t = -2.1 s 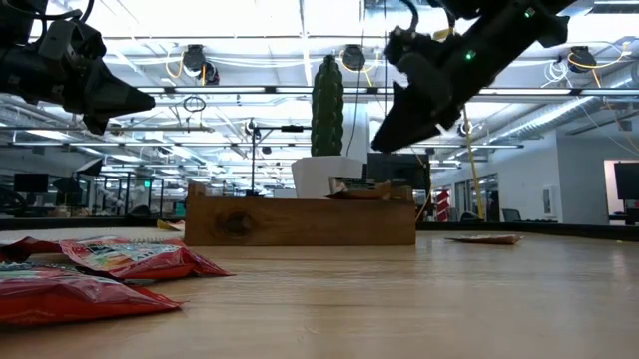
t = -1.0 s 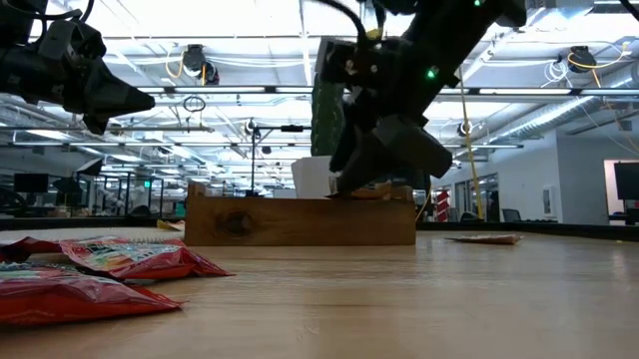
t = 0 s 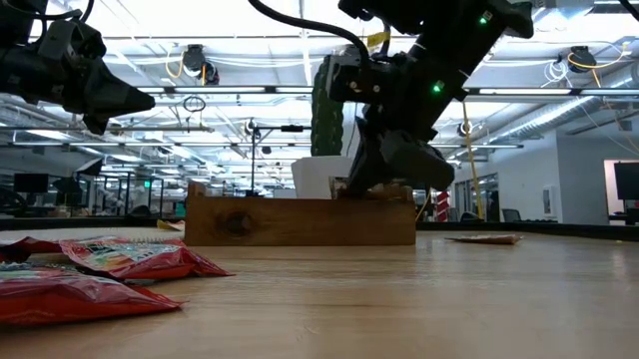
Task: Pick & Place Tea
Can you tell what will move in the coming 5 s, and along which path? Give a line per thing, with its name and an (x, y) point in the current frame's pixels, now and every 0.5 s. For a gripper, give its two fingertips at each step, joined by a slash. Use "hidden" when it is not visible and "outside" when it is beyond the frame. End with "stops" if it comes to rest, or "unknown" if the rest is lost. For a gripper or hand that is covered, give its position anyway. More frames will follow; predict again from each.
brown tea packet: (365, 192) (350, 172) (365, 152) (370, 150) (360, 171) (354, 190) (356, 195) (358, 194) (357, 198) (356, 202) (360, 203)
robot's right gripper: (344, 197)/(344, 197) (335, 152)/(335, 152) (359, 130)/(359, 130) (368, 136)/(368, 136) (357, 162)/(357, 162) (360, 180)/(360, 180) (360, 180)/(365, 182) (356, 111)/(365, 115) (347, 163)/(347, 163) (350, 219)/(350, 219) (357, 215)/(357, 215)

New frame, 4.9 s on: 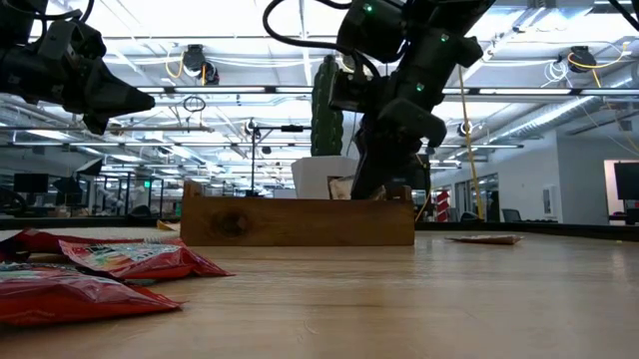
brown tea packet: (357, 202) (369, 206) (376, 207) (376, 210) (390, 207) (397, 206) (399, 201) (396, 202) (391, 203) (388, 206) (387, 208)
dark printed tea packet: (355, 203) (366, 203) (374, 203) (374, 203) (387, 203) stops
wooden box: (298, 219) (313, 219) (324, 219) (324, 219) (336, 220) stops
robot's right gripper: (359, 222)/(359, 222) (364, 218)/(364, 218) (372, 224)/(372, 224) (374, 244)/(374, 244) (366, 226)/(366, 226) (366, 220)/(366, 220) (363, 169)/(363, 169) (403, 216)/(403, 216) (396, 207)/(396, 207) (395, 211)/(395, 211) (394, 227)/(394, 227)

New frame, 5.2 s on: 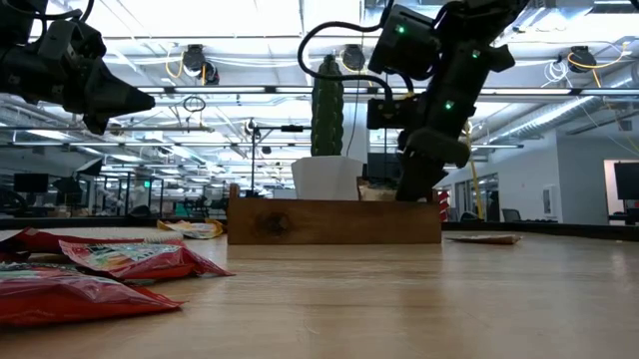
brown tea packet: (387, 208) (393, 209) (399, 209) (405, 208) stops
brown tea packet: (485, 239) (485, 239) (486, 239) (489, 239) (491, 239) (491, 239) (494, 238) (506, 234) (518, 229) (452, 156) (411, 153)
dark printed tea packet: (385, 203) (391, 203) (397, 203) (402, 203) stops
wooden box: (334, 220) (341, 220) (346, 220) (351, 220) stops
robot's right gripper: (396, 227)/(396, 227) (403, 234)/(403, 234) (403, 230)/(403, 230) (396, 214)/(396, 214) (387, 196)/(387, 196) (450, 168)/(451, 168) (478, 241)/(500, 238) (505, 280)/(529, 276) (517, 254)/(518, 253) (440, 172)/(442, 172) (404, 182)/(405, 183)

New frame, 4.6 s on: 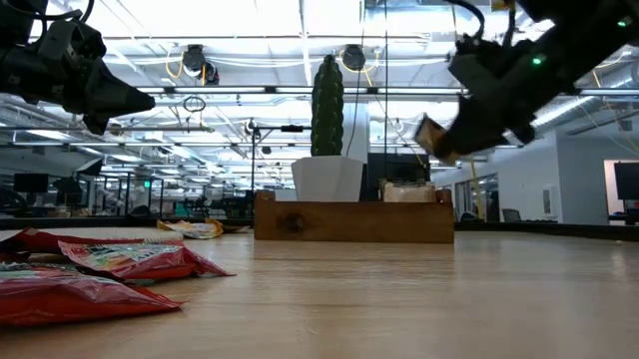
brown tea packet: (437, 141) (404, 157) (401, 177) (397, 196) (396, 213) (396, 229) (398, 235) (387, 208) (391, 178) (410, 160) (409, 159)
robot's right gripper: (427, 163)/(429, 163) (396, 180)/(397, 181) (401, 199)/(402, 200) (393, 189)/(403, 199) (380, 159)/(382, 170) (390, 240)/(378, 227) (378, 246)/(376, 238) (373, 221)/(373, 221) (377, 118)/(377, 118) (432, 126)/(432, 126) (410, 140)/(410, 140)

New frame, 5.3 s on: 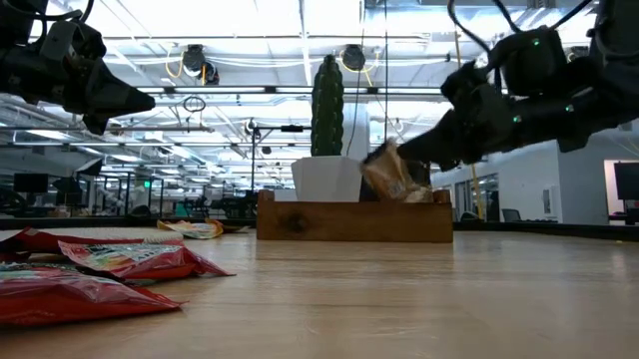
brown tea packet: (389, 174) (388, 184) (389, 187) (390, 189) (396, 194) (401, 200) (405, 205) (405, 206) (406, 207) (411, 203) (414, 200)
robot's right gripper: (387, 167)/(387, 167) (393, 186)/(393, 186) (393, 173)/(393, 173) (365, 166)/(365, 166) (368, 206)/(368, 206) (400, 201)/(400, 201) (405, 215)/(405, 215) (408, 223)/(408, 223) (420, 233)/(420, 233) (388, 189)/(388, 189) (378, 155)/(378, 155)

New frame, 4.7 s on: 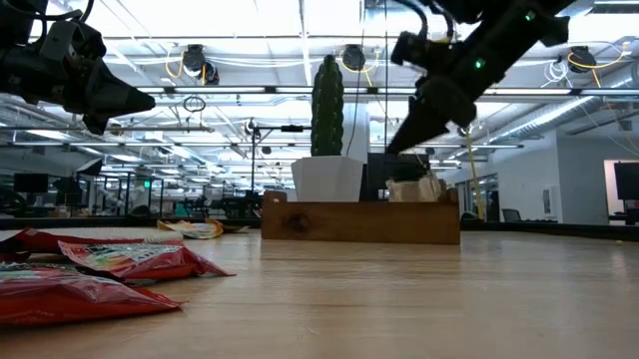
brown tea packet: hidden hidden hidden hidden hidden hidden (447, 228) (447, 228) (447, 228) (460, 228) (480, 220)
robot's right gripper: (383, 160)/(383, 160) (387, 167)/(387, 167) (364, 222)/(364, 220) (361, 245)/(360, 240) (395, 250)/(394, 249) (429, 229)/(429, 229) (427, 198)/(430, 196) (454, 235)/(449, 229) (453, 252)/(446, 247) (479, 260)/(478, 258) (468, 227)/(468, 227)

